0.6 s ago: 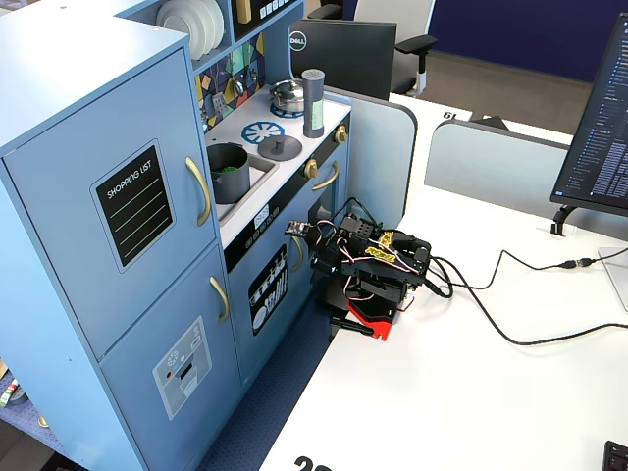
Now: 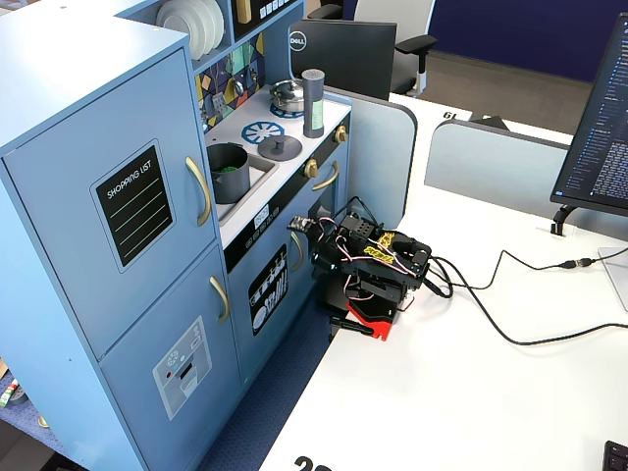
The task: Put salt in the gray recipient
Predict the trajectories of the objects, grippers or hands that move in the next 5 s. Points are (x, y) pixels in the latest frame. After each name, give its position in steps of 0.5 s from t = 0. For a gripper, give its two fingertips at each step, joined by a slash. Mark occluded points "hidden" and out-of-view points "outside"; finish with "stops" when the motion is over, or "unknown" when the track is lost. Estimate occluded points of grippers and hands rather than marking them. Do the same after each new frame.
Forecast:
gray cylindrical salt shaker: (313, 104) (313, 104) (313, 104) (313, 104) (311, 102) (307, 99) (288, 91) (248, 113) (223, 128) (214, 122) (209, 111)
black robot gripper: (313, 278)/(316, 280) (309, 210)/(313, 212) (304, 143)/(310, 145) (297, 113)/(315, 110) (293, 106)/(317, 101) (293, 97)/(315, 95) (274, 83)/(295, 90) (239, 98)/(248, 122) (218, 112)/(217, 142) (210, 109)/(206, 139) (207, 96)/(201, 127)

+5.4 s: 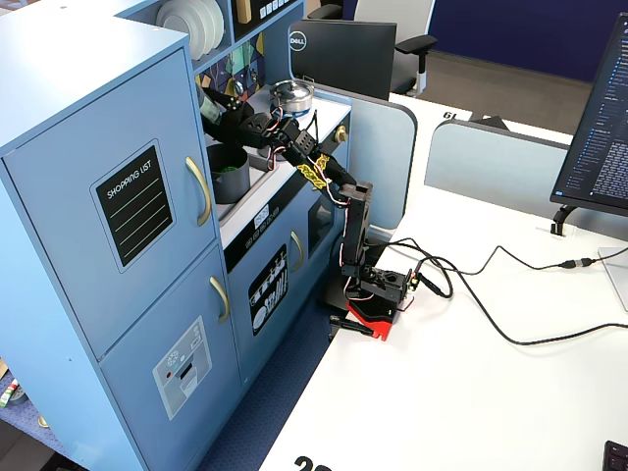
gray cylindrical salt shaker: (207, 106) (204, 118) (205, 117) (238, 107) (280, 95) (306, 91) (309, 97) (311, 104) stops
black robot gripper: (202, 88)/(197, 119) (198, 100)/(197, 132) (199, 98)/(198, 131) (229, 93)/(237, 116) (266, 88)/(285, 97) (290, 88)/(315, 89) (293, 95)/(317, 94) (296, 102)/(320, 100) (294, 113)/(320, 110) (302, 171)/(316, 172) (310, 233)/(315, 236)

